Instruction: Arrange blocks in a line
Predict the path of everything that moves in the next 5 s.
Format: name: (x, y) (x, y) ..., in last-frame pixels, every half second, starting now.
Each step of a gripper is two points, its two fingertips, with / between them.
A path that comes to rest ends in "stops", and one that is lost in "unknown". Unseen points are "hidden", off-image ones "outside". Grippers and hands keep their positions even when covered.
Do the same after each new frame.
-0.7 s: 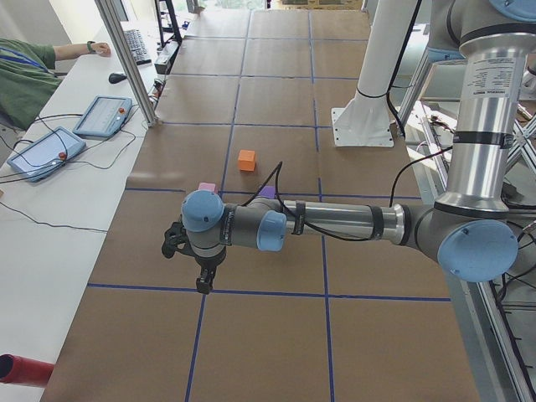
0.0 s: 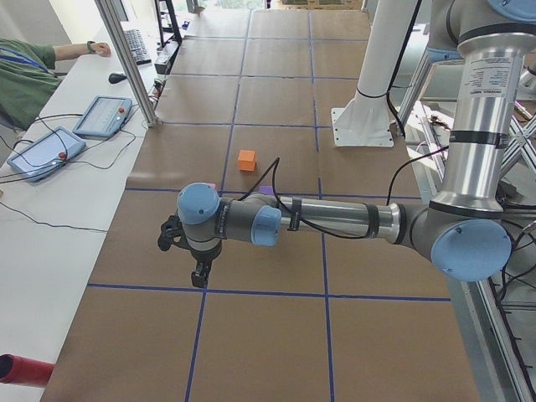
orange block: (246, 160) (246, 160) (246, 160) (246, 160) (246, 160) (246, 160) (240, 169) (233, 181) (235, 186) (238, 191) (239, 194)
black robot gripper: (198, 287)/(202, 281) (207, 240)/(210, 234) (216, 193)/(218, 188) (225, 160)/(227, 156) (234, 164)/(236, 159) (242, 168)/(243, 163) (236, 177)/(238, 172) (229, 188)/(230, 182) (230, 194)/(232, 188) (233, 199)/(235, 192) (234, 202)/(236, 195)

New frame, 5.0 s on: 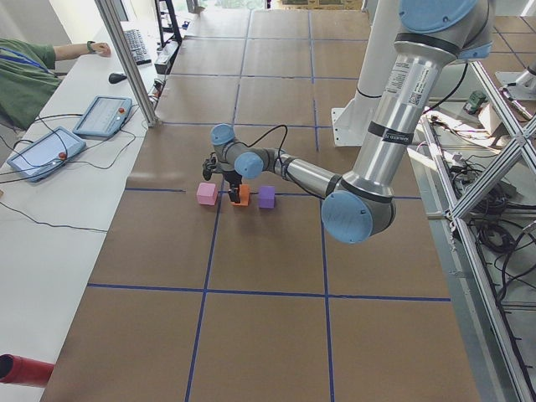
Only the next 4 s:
black robot gripper: (234, 203)/(236, 195) (222, 197)/(223, 191) (207, 208)/(209, 202) (205, 261)/(209, 255) (204, 304)/(208, 297) (203, 302)/(207, 295) stops

